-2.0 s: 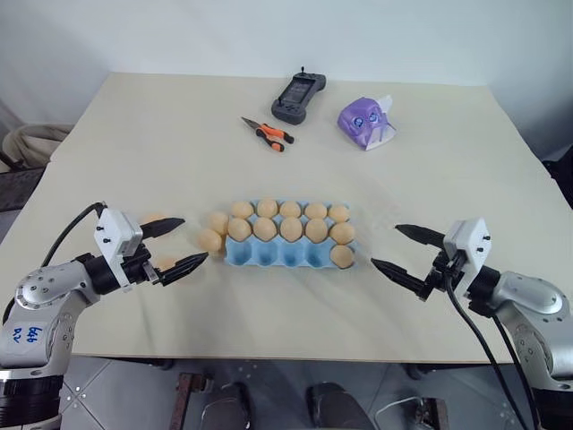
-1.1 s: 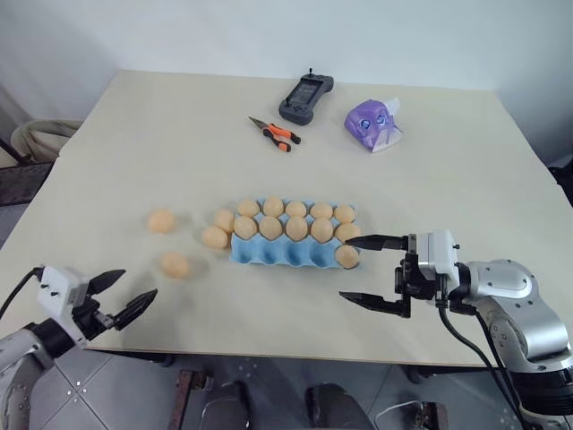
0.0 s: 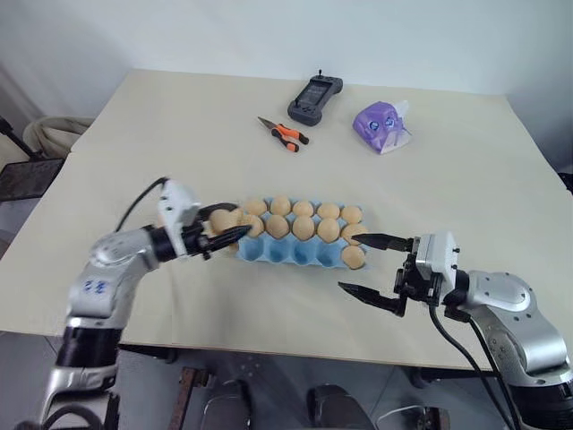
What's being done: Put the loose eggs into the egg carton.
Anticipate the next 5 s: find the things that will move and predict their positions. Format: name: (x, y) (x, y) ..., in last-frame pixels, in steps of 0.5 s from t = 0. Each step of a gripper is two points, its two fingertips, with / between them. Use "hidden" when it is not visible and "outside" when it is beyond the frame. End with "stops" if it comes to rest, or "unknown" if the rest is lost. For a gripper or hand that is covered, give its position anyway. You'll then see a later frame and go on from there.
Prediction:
brown egg: (224, 221) (304, 232) (306, 246) (299, 251) (301, 251) (300, 251) (303, 249) (321, 242) (331, 247) (325, 250) (329, 252)
left gripper: (239, 207)/(252, 227) (323, 222)/(329, 246) (340, 224)/(345, 259) (267, 210)/(279, 246) (258, 217)/(270, 248) (289, 231)/(295, 254) (310, 237)/(314, 254) (327, 228)/(333, 243) (304, 227)/(313, 247) (211, 216)/(231, 246) (159, 243)/(187, 270)
right gripper: (351, 236)/(338, 283) (400, 252)/(377, 291) (413, 250)/(386, 288) (391, 239)/(369, 279) (388, 242)/(368, 280) (399, 249)/(377, 286) (406, 253)/(381, 290) (406, 249)/(381, 286) (401, 245)/(377, 282) (388, 240)/(367, 280) (387, 237)/(370, 278)

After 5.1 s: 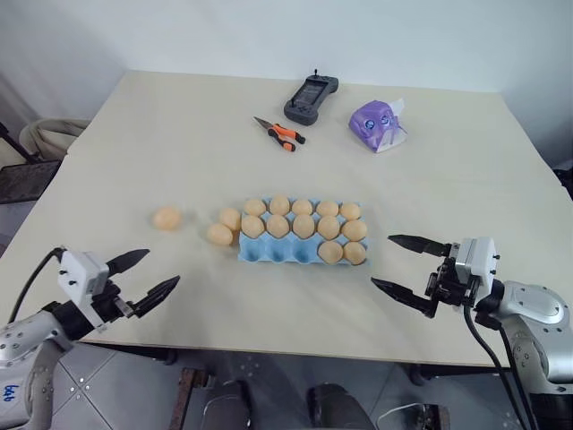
brown egg: (219, 235) (215, 237) (219, 231) (253, 226) (312, 240) (305, 245) (305, 247) (305, 246) (304, 244) stops
brown egg: (230, 219) (227, 221) (229, 219) hidden (232, 219) (228, 220) (230, 219) (230, 219) (226, 219) (222, 216) (255, 211)
left gripper: (150, 250)/(180, 276) (208, 219)/(234, 240) (212, 223)/(236, 238) (249, 216)/(267, 240) (300, 227)/(311, 255) (231, 222)/(251, 252) (166, 241)/(196, 267) (192, 222)/(220, 246) (222, 199)/(245, 217) (226, 203)/(239, 215) (263, 197)/(273, 212)
right gripper: (388, 236)/(371, 278) (388, 232)/(368, 273) (389, 232)/(367, 272) (394, 237)/(371, 276) (408, 244)/(382, 282) (388, 234)/(366, 274) (374, 232)/(356, 272) (377, 231)/(357, 273) (384, 238)/(361, 278) (386, 234)/(363, 273) (381, 233)/(359, 271)

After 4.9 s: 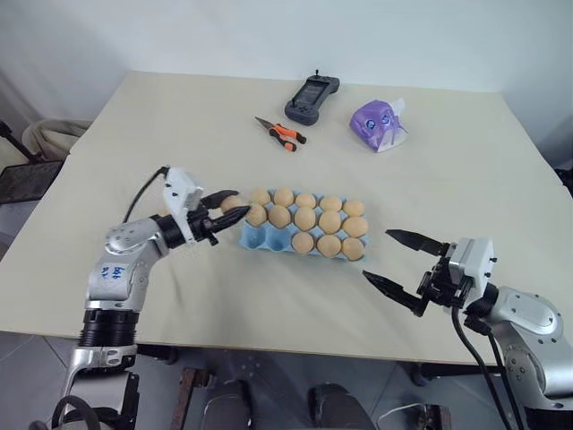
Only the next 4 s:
brown egg: (234, 207) (261, 219) (269, 229) (277, 239) stops
brown egg: hidden (168, 217) (168, 218) (168, 219) (170, 218) (174, 218) (211, 214) (257, 230) (249, 235)
left gripper: (239, 193)/(251, 207) (214, 219)/(233, 234) (152, 246)/(183, 260) (90, 273)/(133, 287) (116, 253)/(152, 263) (150, 226)/(178, 234) (206, 206)/(229, 219) (255, 219)/(271, 242) (242, 220)/(257, 253)
right gripper: (385, 231)/(363, 271) (378, 232)/(358, 273) (374, 231)/(357, 275) (371, 230)/(356, 277) (370, 244)/(355, 288) (373, 254)/(356, 295) (380, 263)/(360, 302) (394, 264)/(370, 300) (392, 255)/(369, 293)

